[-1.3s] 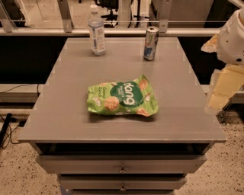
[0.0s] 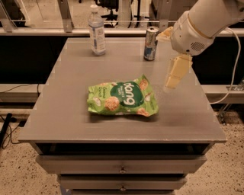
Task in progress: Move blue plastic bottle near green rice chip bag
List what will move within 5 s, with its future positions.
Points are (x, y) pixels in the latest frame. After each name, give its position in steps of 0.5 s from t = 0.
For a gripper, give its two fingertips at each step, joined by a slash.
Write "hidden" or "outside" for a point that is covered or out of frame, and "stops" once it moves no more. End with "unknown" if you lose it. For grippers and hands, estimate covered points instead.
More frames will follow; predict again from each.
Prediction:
robot gripper with yellow fingers: (167, 90)/(157, 38) (161, 86)/(151, 35) (143, 73)/(139, 27) (126, 65)/(122, 23) (115, 59)/(116, 21) (109, 52)/(114, 21) (99, 47)/(108, 21) (89, 44)/(101, 22) (87, 40)/(97, 22) (86, 35)/(93, 24) (81, 32)/(86, 25)

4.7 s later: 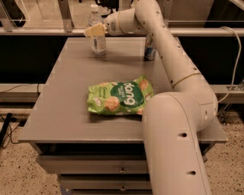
clear plastic bottle with blue label: (97, 32) (94, 29) (99, 24) (106, 33) (114, 44) (121, 52) (126, 56) (124, 57) stops
robot gripper with yellow fingers: (85, 34)/(91, 25) (83, 30)/(88, 23) (88, 24)/(93, 17) (96, 34)/(100, 25) (105, 46)/(109, 35) (113, 56)/(117, 42) (117, 62)/(122, 46) (116, 64)/(120, 48) (115, 65)/(119, 48) (125, 71)/(124, 42) (139, 70)/(136, 37)

